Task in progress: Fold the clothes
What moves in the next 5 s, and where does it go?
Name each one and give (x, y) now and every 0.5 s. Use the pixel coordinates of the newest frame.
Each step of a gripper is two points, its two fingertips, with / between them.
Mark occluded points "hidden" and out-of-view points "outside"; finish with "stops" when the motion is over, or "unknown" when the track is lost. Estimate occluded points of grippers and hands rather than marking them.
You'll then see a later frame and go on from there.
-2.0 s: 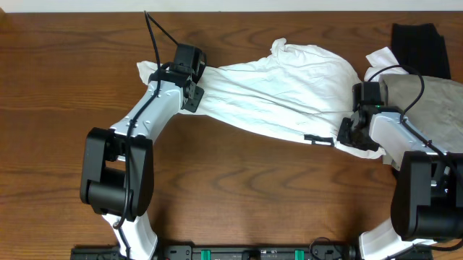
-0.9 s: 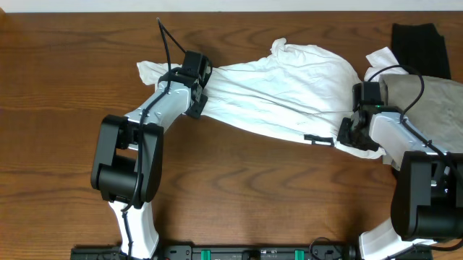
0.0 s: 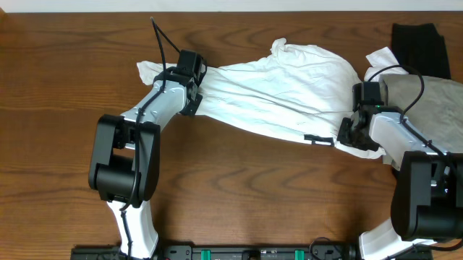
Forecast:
white Puma T-shirt: (281, 97) (281, 97) (281, 97) (284, 102) (284, 104) (275, 106) (261, 107) stops
robot's left gripper: (177, 99)/(183, 102) (174, 101)/(181, 105) (175, 104)/(176, 104) (161, 94)/(161, 94) (141, 90)/(142, 90) (124, 86)/(125, 85) (96, 90)/(97, 90) (101, 90)/(101, 90) stops
robot's right gripper: (352, 143)/(357, 144) (352, 143)/(357, 144) (352, 143)/(356, 144) (355, 140)/(361, 142) (365, 134)/(373, 136) (368, 143)/(381, 146) (356, 148)/(371, 151) (333, 150)/(347, 151) (318, 151)/(330, 151) (316, 154)/(328, 154) (316, 150)/(327, 150)

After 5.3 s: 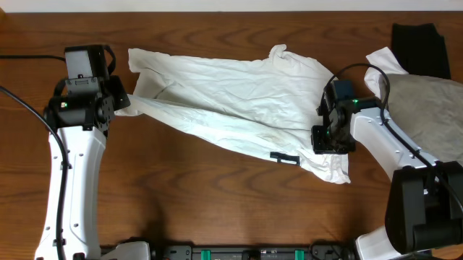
white Puma T-shirt: (258, 108) (258, 108) (258, 108) (258, 108) (255, 103) (246, 96) (241, 117) (235, 146) (251, 125) (326, 74) (325, 77)
robot's left gripper: (101, 92)/(102, 92) (101, 92)/(102, 92) (101, 92)/(102, 92) (101, 92)/(102, 92) (96, 89)/(97, 89) (64, 79)/(65, 78) (3, 99)/(4, 99) (11, 73)/(12, 73) (84, 5)/(85, 4) outside outside
robot's right gripper: (316, 150)/(327, 150) (316, 150)/(327, 150) (315, 154)/(326, 154) (318, 150)/(318, 150) (325, 127)/(325, 127) (392, 74)/(392, 74) outside outside (371, 5)/(371, 5) outside outside

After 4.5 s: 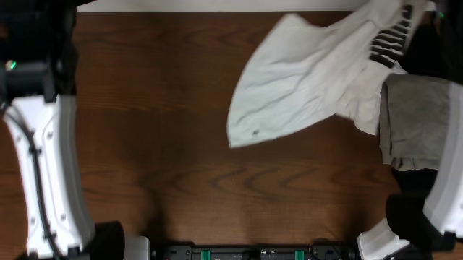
white Puma T-shirt: (326, 74) (325, 77) (324, 79) (321, 128) (313, 162) (294, 145) (297, 146) stops
robot's left gripper: outside outside (103, 11)/(104, 11) (103, 10)/(104, 10) (163, 11)/(163, 11) (240, 53)/(241, 53) (276, 93)/(288, 98) (294, 131)/(311, 138) (300, 148)/(301, 149) (265, 118)/(266, 118) (246, 81)/(246, 81)
robot's right gripper: outside outside (334, 22)/(334, 22) (355, 70)/(355, 70) (380, 74)/(380, 74) (380, 49)/(380, 49) (390, 50)/(390, 50) (391, 50)/(391, 50) (392, 50)/(392, 50) (398, 53)/(398, 53) (398, 53)/(398, 53)

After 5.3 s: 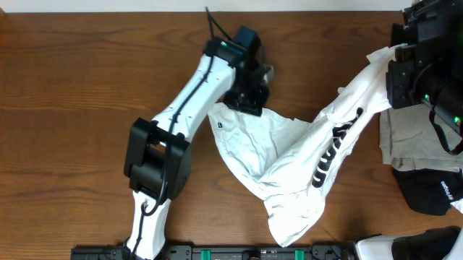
white Puma T-shirt: (299, 146) (290, 115) (281, 85) (310, 90) (327, 105) (327, 105) (327, 105) (327, 106) (326, 106) (321, 103) (297, 76)
robot's left gripper: (262, 114)/(263, 114) (258, 117)/(258, 117) (209, 87)/(209, 87) (195, 69)/(196, 68) (255, 85)/(256, 85) (276, 88)/(288, 91) (288, 71)/(301, 74) (291, 63)/(307, 66) (300, 79)/(314, 83) (302, 77)/(303, 78) (193, 11)/(193, 11)
robot's right gripper: (398, 53)/(398, 53) outside (279, 7)/(279, 7) (415, 11)/(415, 11) (426, 24)/(426, 24) (422, 25)/(422, 25) (418, 30)/(418, 30) (416, 32)/(416, 32) (414, 33)/(414, 33) (414, 35)/(414, 35) (433, 36)/(433, 36)

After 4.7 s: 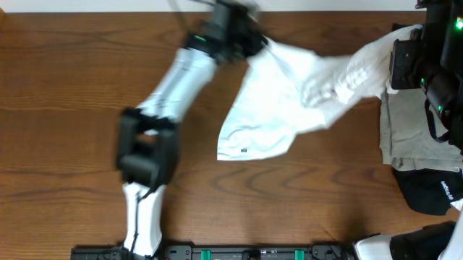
white Puma T-shirt: (305, 90) (289, 64) (295, 72) (335, 107) (351, 121) (350, 121) (331, 107) (319, 94) (317, 80) stops
robot's left gripper: (265, 38)/(265, 38) (168, 23)/(169, 23) (172, 56)/(173, 56) (157, 81)/(170, 77) (157, 84)/(172, 80) (164, 84)/(181, 81) (165, 85)/(181, 83) (212, 86)/(229, 89) (270, 75)/(286, 79) (282, 105)/(300, 117) (281, 98)/(302, 109)
robot's right gripper: (414, 35)/(414, 35) (448, 38)/(448, 38) (453, 42)/(453, 42) (452, 43)/(452, 43) (452, 43)/(452, 43) (424, 28)/(424, 28) outside outside outside outside outside

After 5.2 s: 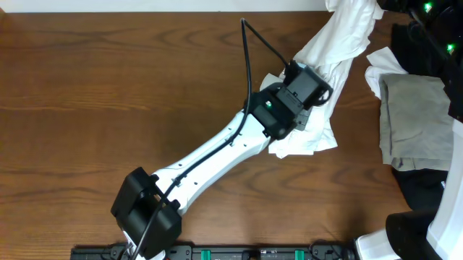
white Puma T-shirt: (317, 78) (319, 79) (319, 79) (319, 79) (319, 79) (319, 79) (319, 79) (320, 79) (272, 64) (239, 65) (239, 76)
robot's left gripper: (284, 100)/(305, 108) (271, 101)/(298, 111) (267, 111)/(300, 122) (279, 116)/(310, 132) (295, 118)/(324, 142) (299, 103)/(328, 127) (315, 105)/(315, 105) (276, 93)/(277, 94) (143, 42)/(145, 42) (48, 15)/(50, 15) outside
robot's right gripper: outside outside outside outside outside outside outside outside outside outside (441, 4)/(441, 4)

